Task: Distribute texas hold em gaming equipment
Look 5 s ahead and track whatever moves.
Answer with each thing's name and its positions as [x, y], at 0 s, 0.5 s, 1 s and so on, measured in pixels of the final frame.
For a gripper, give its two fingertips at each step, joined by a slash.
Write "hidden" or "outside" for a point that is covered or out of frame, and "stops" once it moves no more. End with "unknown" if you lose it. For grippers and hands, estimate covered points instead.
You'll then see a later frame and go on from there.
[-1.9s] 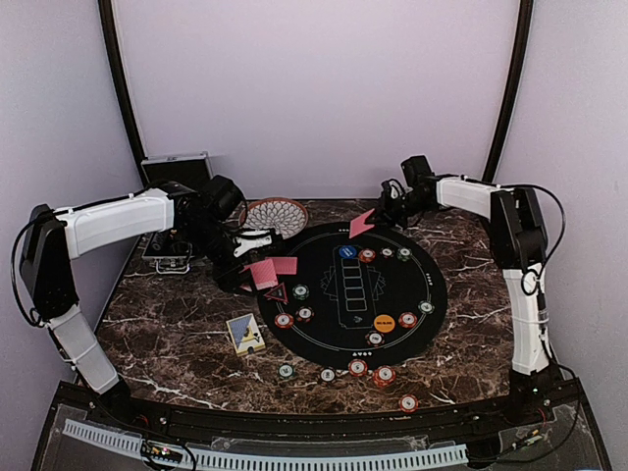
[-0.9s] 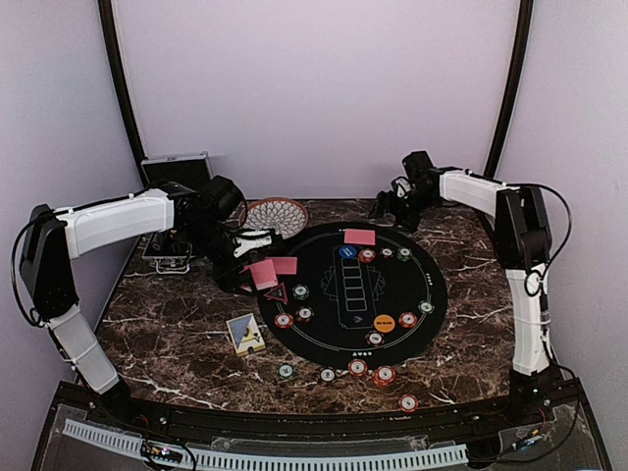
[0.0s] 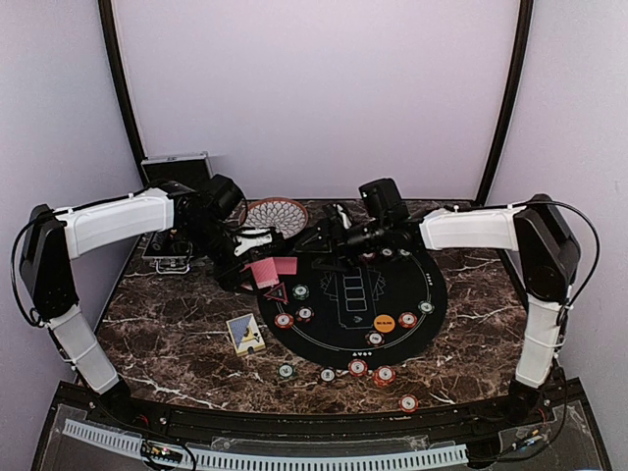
red-backed playing card: [264, 272] [265, 270] [266, 269] [267, 269] [268, 268] [268, 266] [271, 265] [283, 261] [334, 279] [371, 296] [384, 305]
robot's right gripper: [296, 249]/[313, 267] [280, 257]/[295, 275] [266, 261]/[281, 279] [255, 263]/[269, 281] [258, 270]/[271, 285] [269, 266]/[280, 279] [278, 264]/[284, 271] [286, 264]/[287, 265] [338, 278]/[338, 278] [383, 303]/[383, 303] [386, 297]/[402, 303]

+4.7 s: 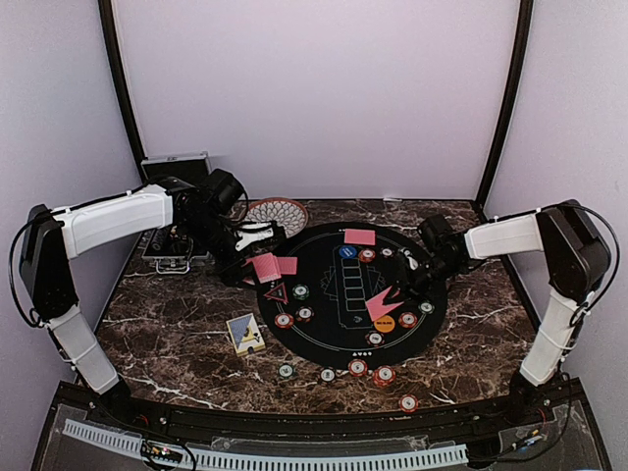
red-backed playing card: [265, 267] [266, 268] [266, 268] [267, 268] [269, 268] [270, 266] [270, 266] [273, 266] [276, 263] [282, 257] [301, 247]
robot's right gripper: [385, 301]/[388, 303] [387, 283]/[409, 291] [346, 255]/[364, 272] [287, 250]/[303, 269] [269, 256]/[284, 274] [254, 264]/[268, 280] [262, 269]/[274, 282] [275, 265]/[283, 273] [286, 262]/[290, 266] [296, 256]/[296, 257] [320, 241]/[320, 241]

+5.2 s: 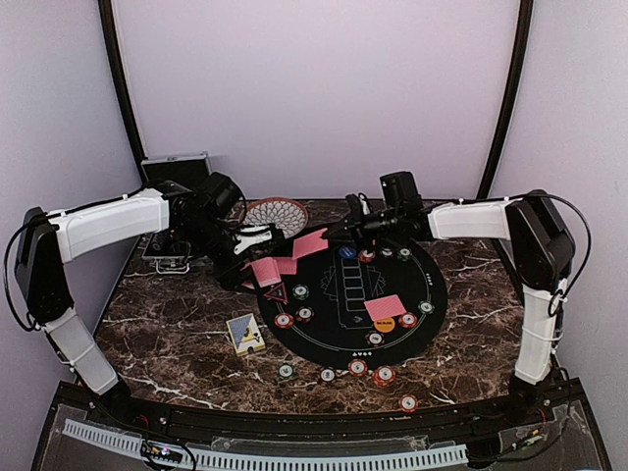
red-backed playing card: [310, 243] [293, 253] [281, 258] [285, 264] stops
red-backed playing card: [265, 271] [265, 271] [265, 270] [265, 270] [266, 268] [266, 267] [267, 265] [268, 263] [269, 264] [277, 263] [287, 262]
robot's right gripper: [323, 238]/[323, 238] [299, 250]/[299, 250] [289, 252]/[292, 255] [297, 248]/[311, 258] [297, 243]/[311, 261] [279, 247]/[291, 265] [267, 251]/[280, 269] [253, 258]/[267, 275] [260, 265]/[272, 278] [273, 261]/[281, 271] [291, 263]/[292, 264]

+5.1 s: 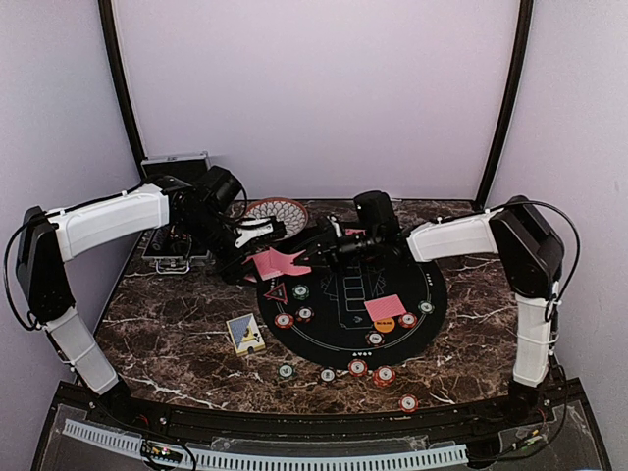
red-backed playing card: [289, 262] [329, 241] [364, 225] [361, 236] [360, 237] hidden hidden hidden hidden hidden hidden
robot's right gripper: [296, 263]/[296, 263] [333, 237]/[333, 237] [369, 221]/[369, 221] [365, 227]/[369, 231] [367, 220]/[384, 230] [349, 208]/[366, 222] [291, 247]/[306, 262] [271, 257]/[285, 272] [255, 264]/[270, 278] [259, 266]/[272, 280] [268, 263]/[278, 274]

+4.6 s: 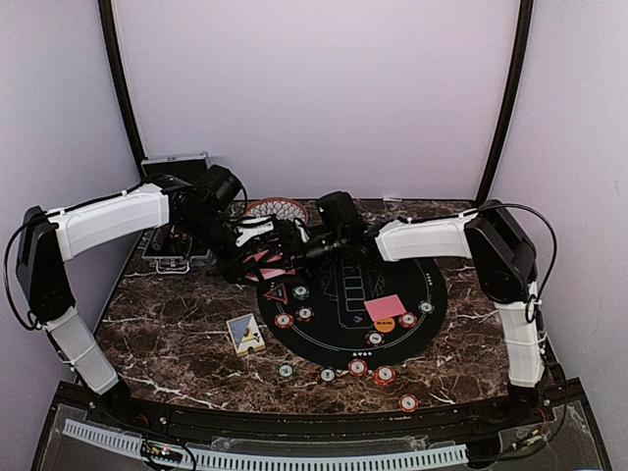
red-backed playing card: [270, 263] [271, 262] [273, 261] [282, 258] [291, 256] [363, 277] [388, 300] [386, 305] stops
robot's right gripper: [261, 266]/[273, 279] [271, 261]/[280, 271] [279, 258]/[283, 263] [286, 258]/[286, 258] [304, 252]/[304, 252] [375, 271]/[375, 271] [399, 295]/[399, 295] [396, 288]/[409, 295] [349, 253]/[368, 266] [294, 248]/[308, 267] [275, 251]/[289, 270]

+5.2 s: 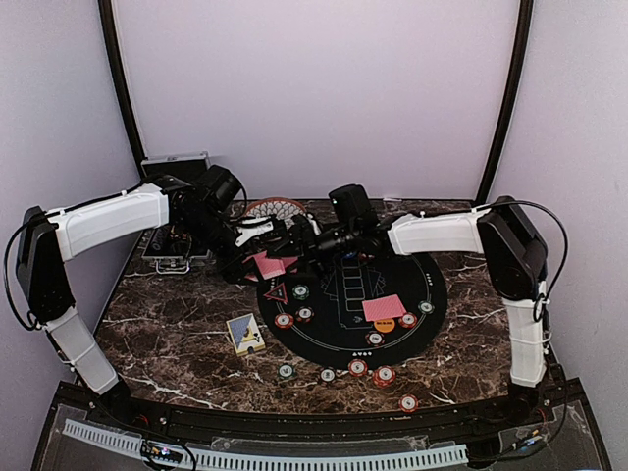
red-backed playing card: [269, 262] [270, 263] [271, 265] [272, 264] [277, 262] [284, 258] [320, 250] [353, 246] [328, 264] [320, 279] [318, 289]
robot's left gripper: [258, 262]/[263, 284] [258, 262]/[263, 284] [258, 263]/[262, 285] [258, 263]/[262, 285] [257, 264]/[261, 286] [257, 264]/[261, 286] [253, 266]/[258, 288] stops
robot's right gripper: [269, 256]/[283, 275] [260, 264]/[274, 282] [270, 263]/[280, 277] [279, 262]/[284, 270] [286, 264]/[287, 265] [298, 254]/[298, 254] [356, 232]/[356, 232] [366, 242]/[366, 242] [340, 256]/[340, 256] [334, 268]/[334, 268] [321, 290]/[334, 276]

